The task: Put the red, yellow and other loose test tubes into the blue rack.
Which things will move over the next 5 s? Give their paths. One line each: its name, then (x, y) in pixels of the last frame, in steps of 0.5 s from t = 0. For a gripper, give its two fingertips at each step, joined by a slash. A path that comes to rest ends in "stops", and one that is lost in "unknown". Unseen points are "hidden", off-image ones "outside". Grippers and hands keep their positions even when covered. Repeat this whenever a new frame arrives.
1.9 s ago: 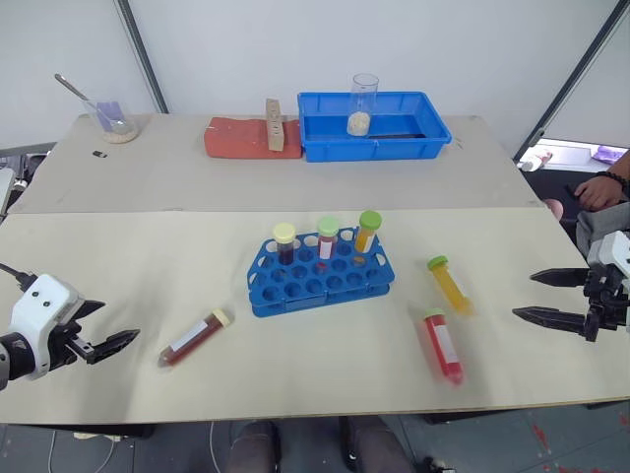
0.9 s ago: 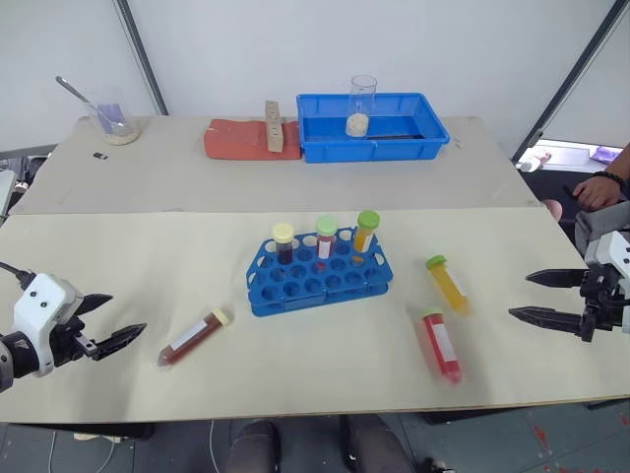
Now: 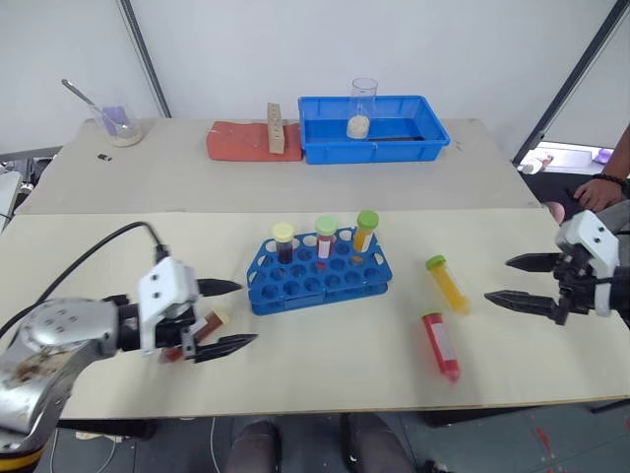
yellow test tube with green cap: (450, 285) (450, 284) (452, 282) (454, 270) (408, 240) (378, 242) (371, 245) (377, 248) (379, 262) stops
left gripper: (259, 335)/(243, 287) (317, 358)/(315, 298) (323, 362)/(322, 303) (323, 338)/(317, 281) (311, 309)/(299, 258) (300, 321)/(287, 271) (300, 323)/(286, 275) (309, 313)/(292, 267) (319, 314)/(304, 267) (316, 336)/(304, 284) (317, 363)/(313, 306)
right gripper: (483, 295)/(505, 263) (444, 279)/(471, 260) (436, 281)/(457, 263) (435, 270)/(456, 255) (391, 239)/(415, 227) (363, 240)/(386, 230) (357, 242)/(379, 235) (363, 241)/(386, 239) (360, 266)/(394, 252) (399, 311)/(436, 290) (418, 331)/(453, 317)

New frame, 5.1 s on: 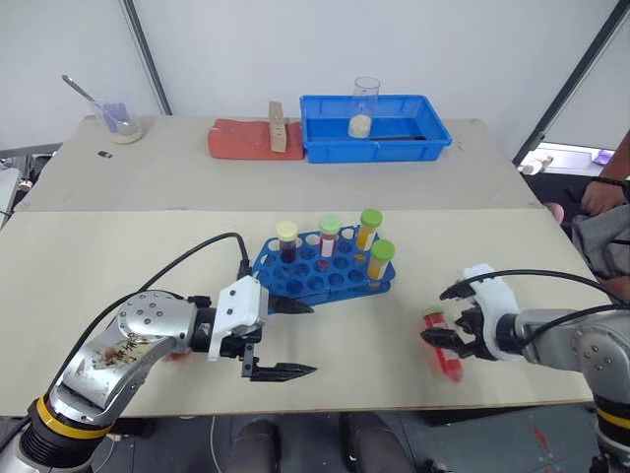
red test tube with pale green cap: (442, 345) (443, 337) (375, 305) (338, 255) (335, 251) (333, 251) (337, 262) (339, 271) stops
brown test tube with cream cap: (194, 337) (194, 337) (194, 337) (194, 337) (194, 337) (194, 337) (194, 337) (194, 337) (195, 334) (195, 330) (203, 326)
left gripper: (318, 369)/(315, 310) (314, 369)/(312, 311) (281, 321)/(270, 273) (270, 316)/(256, 267) (279, 316)/(266, 266) (282, 313)/(271, 264) (286, 309)/(275, 261) (245, 317)/(231, 273) (221, 326)/(208, 290) (221, 327)/(209, 303) (228, 324)/(217, 306)
right gripper: (420, 334)/(455, 321) (417, 321)/(439, 310) (354, 290)/(375, 276) (320, 235)/(347, 228) (319, 234)/(345, 228) (317, 236)/(343, 232) (321, 247)/(349, 243) (335, 309)/(365, 279) (338, 343)/(354, 295) (340, 360)/(344, 304) (343, 367)/(343, 306)

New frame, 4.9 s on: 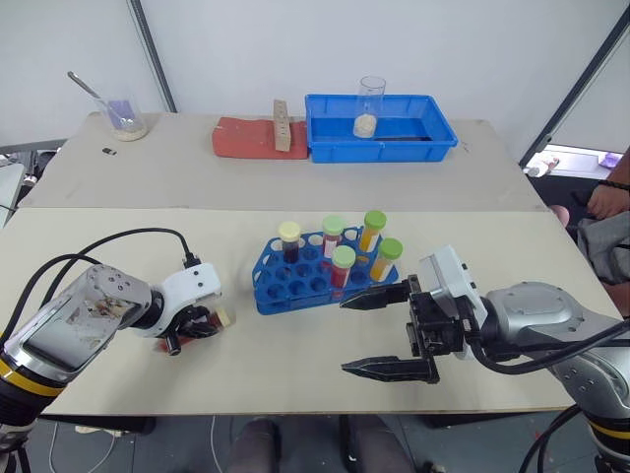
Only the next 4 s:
brown test tube with cream cap: (194, 331) (242, 303) (289, 276) (316, 260) (311, 260) (307, 261) (303, 268) (300, 274) (299, 277)
left gripper: (219, 330)/(209, 312) (265, 300)/(253, 282) (312, 270)/(297, 252) (336, 253)/(319, 236) (330, 251)/(310, 238) (321, 255)/(298, 243) (297, 279)/(274, 256) (273, 303)/(251, 270) (248, 307)/(222, 270)
right gripper: (341, 367)/(339, 305) (355, 367)/(358, 309) (369, 367)/(378, 312) (379, 362)/(393, 310) (380, 342)/(398, 293) (381, 326)/(402, 280) (387, 327)/(407, 282) (393, 328)/(411, 284) (405, 329)/(420, 284)

